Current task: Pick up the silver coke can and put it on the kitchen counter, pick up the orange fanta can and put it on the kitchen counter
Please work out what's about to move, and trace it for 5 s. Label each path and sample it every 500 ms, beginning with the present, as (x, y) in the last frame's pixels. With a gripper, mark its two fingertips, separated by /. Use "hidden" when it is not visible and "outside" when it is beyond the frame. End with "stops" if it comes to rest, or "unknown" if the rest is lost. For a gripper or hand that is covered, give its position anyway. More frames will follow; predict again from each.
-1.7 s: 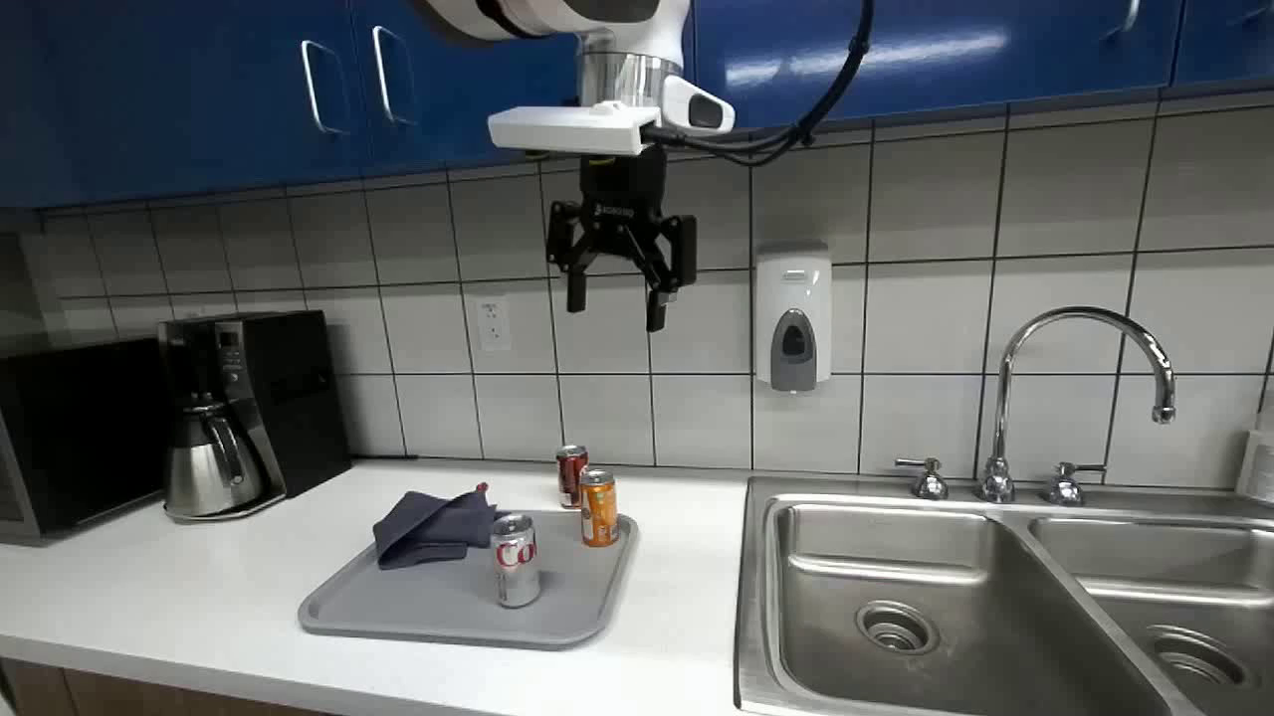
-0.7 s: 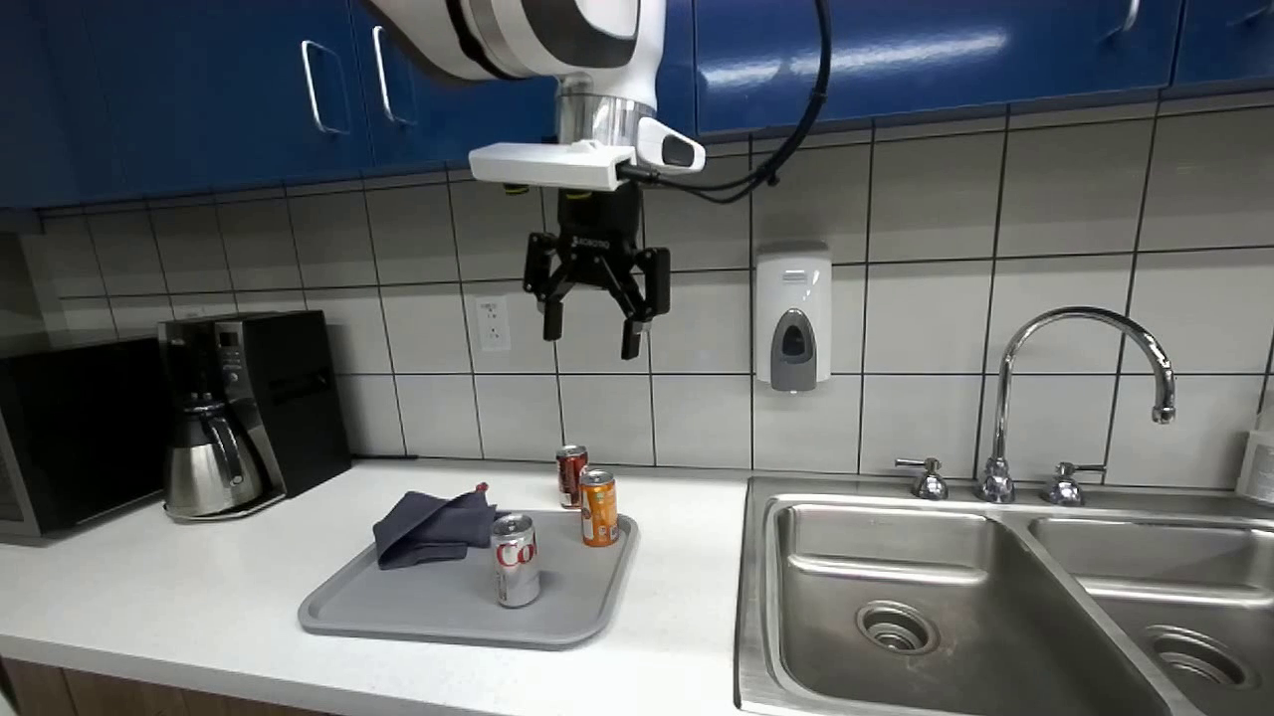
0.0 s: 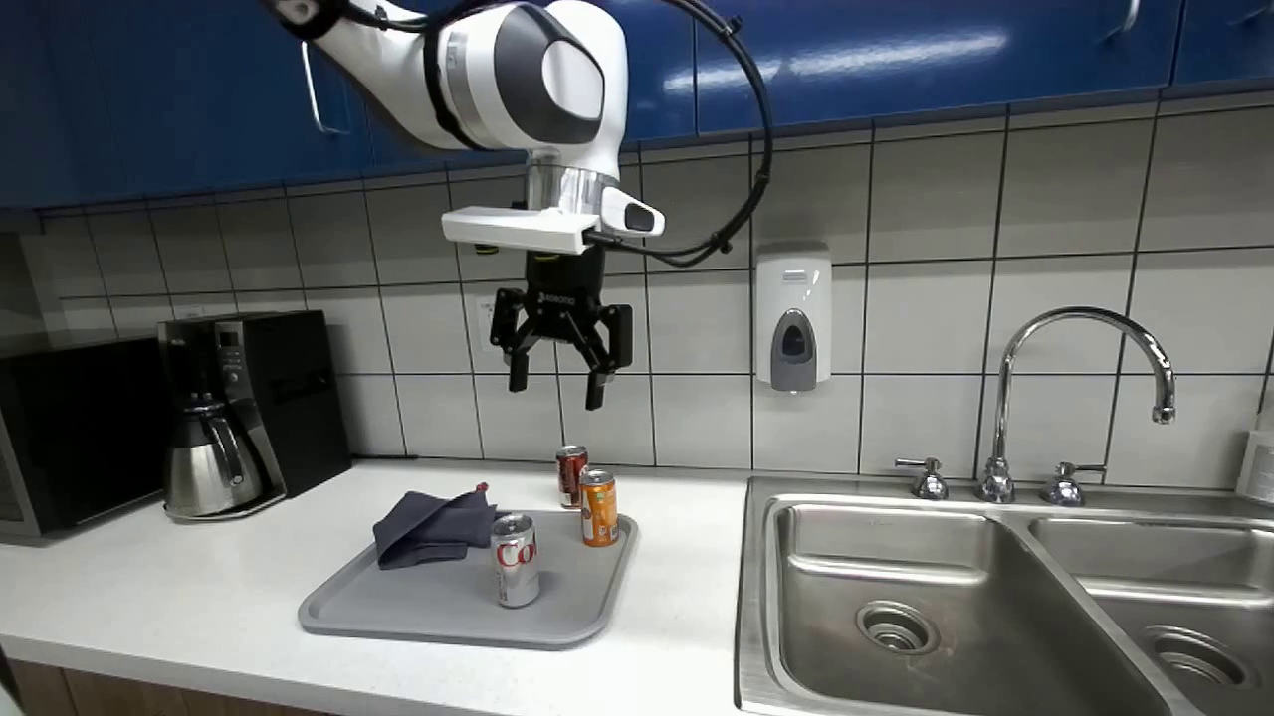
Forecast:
gripper: (595, 407)/(522, 392) (572, 442)/(501, 430) (553, 487)/(484, 478) (558, 503)/(492, 498) (551, 512)/(487, 507) (547, 515)/(485, 512) (543, 525)/(481, 525) (543, 539)/(480, 541) stops

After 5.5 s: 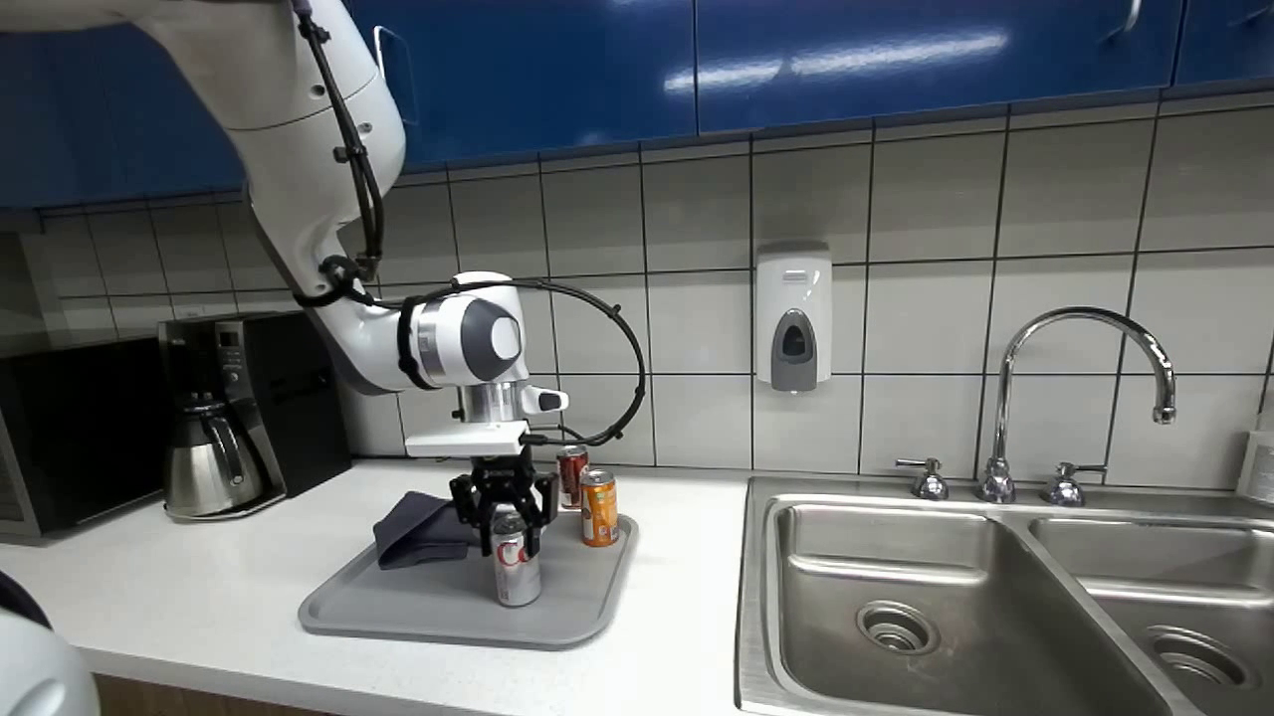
silver coke can: (514, 559) (516, 537) (553, 505) (600, 522) (643, 541) (655, 568) (655, 591) stops
gripper: (533, 554)/(491, 555) (533, 530)/(491, 529) (573, 502)/(530, 499) (632, 512)/(587, 507) (664, 539)/(619, 531) (675, 565)/(630, 557) (675, 587)/(630, 578) (686, 576)/(619, 564) (682, 524)/(618, 516) (659, 488)/(599, 481) (637, 462)/(580, 457)

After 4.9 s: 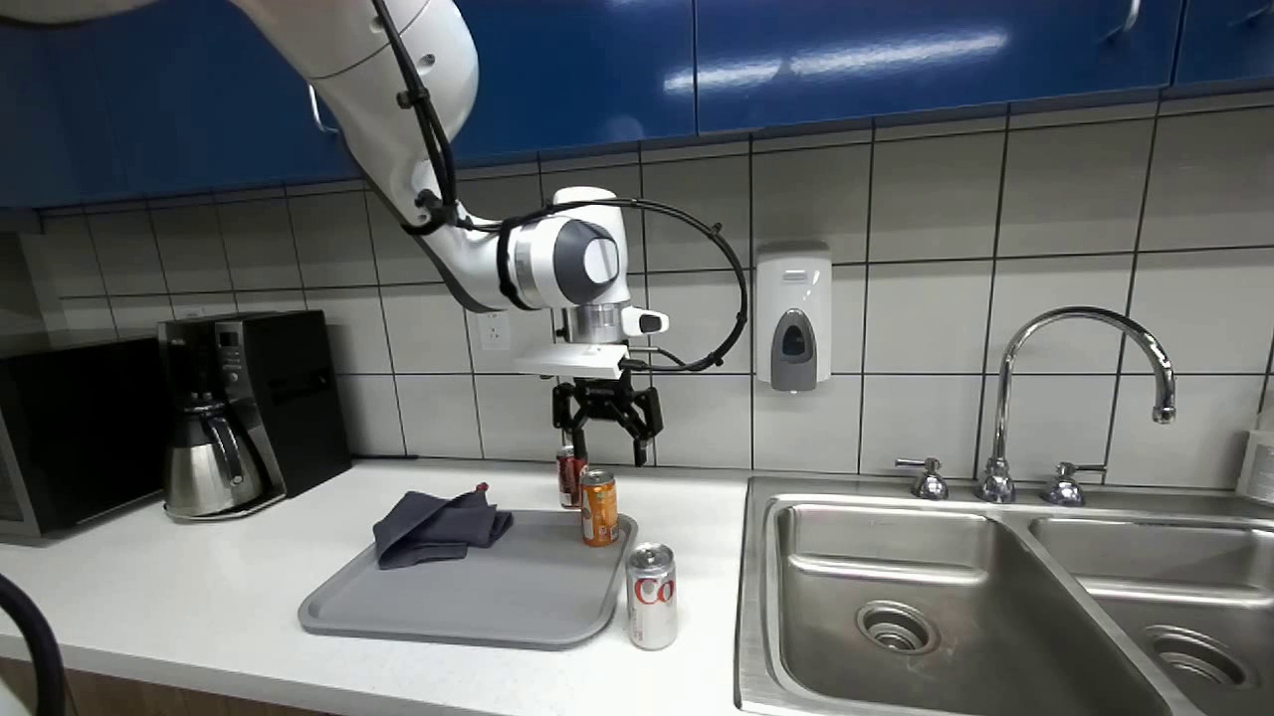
orange fanta can: (597, 509) (597, 509) (597, 509) (597, 509) (597, 509) (597, 509) (598, 508) (603, 500) (633, 475) (656, 490) (679, 505)
gripper: (641, 465)/(583, 460) (629, 462)/(574, 458) (626, 473)/(573, 470) (628, 488)/(577, 484) (628, 494)/(577, 491) (625, 505)/(574, 502) (617, 510)/(583, 508) (621, 502)/(587, 499) (655, 480)/(619, 477) (702, 488)/(664, 485) (711, 507)/(672, 503)

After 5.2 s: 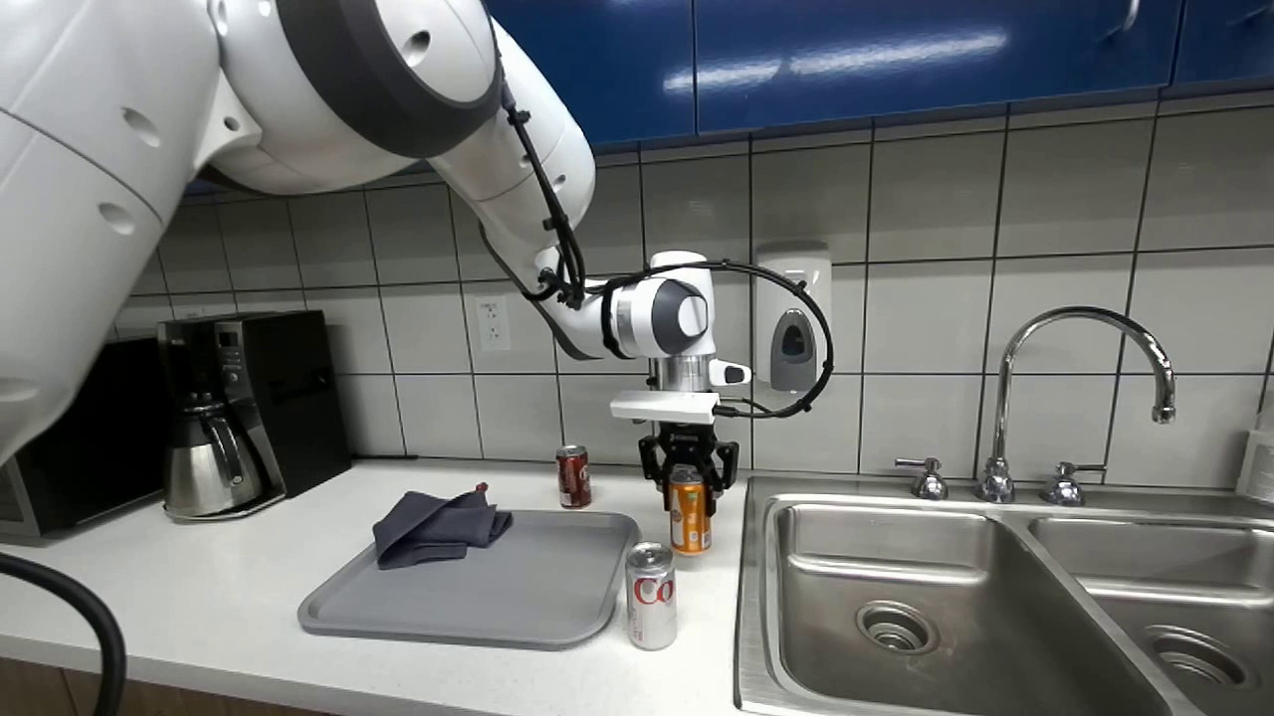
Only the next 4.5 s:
gripper: (711, 516)/(672, 512) (712, 525)/(673, 520) (713, 524)/(675, 520) (712, 531)/(674, 526) (720, 527)/(665, 521) (722, 496)/(665, 491) (718, 472)/(659, 468) (707, 465)/(645, 461) (675, 467)/(608, 464) (639, 460)/(567, 456)

